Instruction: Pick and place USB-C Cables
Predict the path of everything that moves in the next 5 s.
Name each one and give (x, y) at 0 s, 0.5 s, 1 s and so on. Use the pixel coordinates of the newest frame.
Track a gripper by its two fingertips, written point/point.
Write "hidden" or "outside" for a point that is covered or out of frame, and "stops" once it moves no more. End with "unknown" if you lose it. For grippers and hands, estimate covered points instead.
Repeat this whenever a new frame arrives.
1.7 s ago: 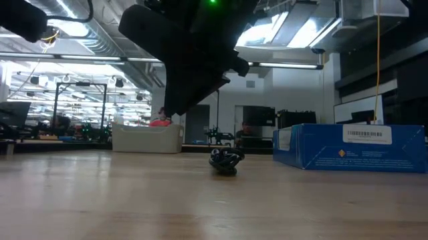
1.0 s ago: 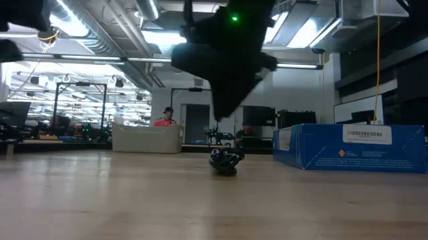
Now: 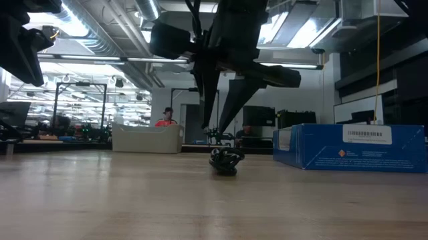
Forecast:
tightly coiled black cable: (226, 161) (226, 161) (226, 161) (226, 161) (220, 152) (205, 128) (190, 105) (178, 99) (168, 99) hidden hidden
robot's left gripper: (42, 86)/(34, 84) (42, 86)/(34, 84) (42, 86)/(34, 84) (46, 84)/(39, 83) (46, 84)/(39, 83) (49, 83)/(42, 82) (48, 84)/(41, 82) (54, 82)/(47, 81) (64, 77)/(59, 76) stops
robot's right gripper: (197, 136)/(210, 139) (196, 133)/(208, 135) (192, 133)/(212, 137) (188, 148)/(216, 152) (199, 166)/(221, 167) (209, 175)/(218, 175) (183, 129)/(188, 130) (151, 65)/(154, 67) (156, 97)/(158, 99) (152, 99)/(157, 104) (150, 55)/(150, 66)

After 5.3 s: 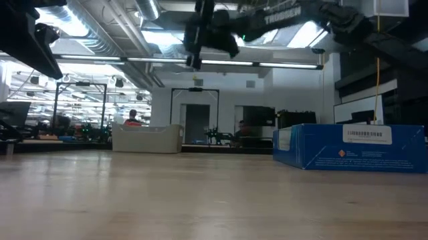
robot's left gripper: (62, 78)/(56, 77) (62, 78)/(57, 77) (72, 73)/(67, 73) (91, 67)/(89, 67) (104, 69)/(105, 70) (110, 70)/(112, 72) (112, 72)/(114, 73) (118, 70)/(121, 72) (131, 71)/(132, 71) (151, 16)/(150, 12) (63, 25)/(60, 17)
robot's right gripper: (173, 20)/(171, 32) (231, 5)/(231, 19) outside outside/(289, 2) (325, 84)/(326, 83) (353, 157)/(352, 158) (359, 41)/(345, 52) outside outside outside outside

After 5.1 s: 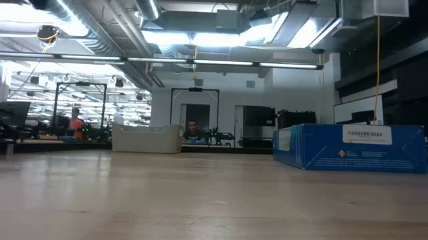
looped black cable bundle: hidden hidden hidden hidden hidden hidden hidden hidden hidden (15, 55) (84, 53)
robot's left gripper: (43, 16)/(41, 6) outside outside outside outside outside outside outside outside outside (109, 53)/(110, 54)

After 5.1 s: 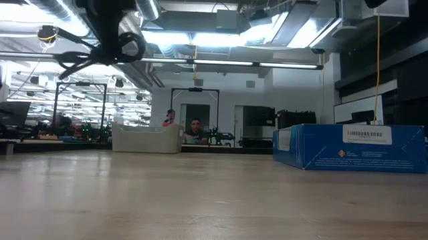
looped black cable bundle: (101, 53) (106, 69) (120, 79) (143, 81) (144, 104) (155, 115) (156, 115) (156, 116) (156, 118) (153, 122) (149, 128)
robot's left gripper: (112, 56)/(113, 57) (114, 70)/(115, 71) (127, 79)/(128, 79) (150, 80)/(150, 81) (150, 103)/(149, 103) (159, 113)/(158, 114) (160, 112)/(158, 114) (161, 113)/(159, 115) (165, 113)/(162, 116) (159, 113)/(157, 116) (154, 111)/(152, 114)

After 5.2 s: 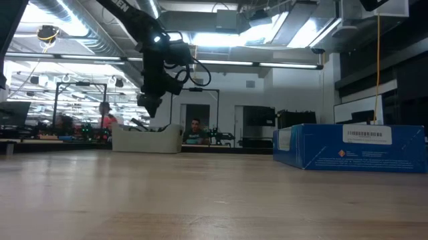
robot's left gripper: (153, 110)/(152, 114) (150, 98)/(147, 103) (144, 77)/(142, 80) (133, 60)/(132, 60) (121, 60)/(119, 56) (119, 59)/(115, 51) (115, 58)/(109, 50) (109, 59)/(101, 51) (97, 63)/(85, 55) (100, 68)/(89, 60) (99, 69)/(89, 61)
robot's right gripper: outside outside outside outside outside outside/(408, 7) outside/(415, 8) outside/(417, 12) outside/(417, 23) outside/(414, 36) outside/(402, 29)

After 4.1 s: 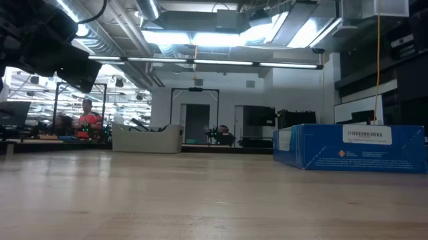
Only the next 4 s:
robot's right gripper: outside/(416, 34) outside/(407, 39) outside/(401, 30) (417, 47)/(391, 58) (418, 56)/(392, 65) (417, 36)/(389, 45) (358, 54)/(346, 62) stops

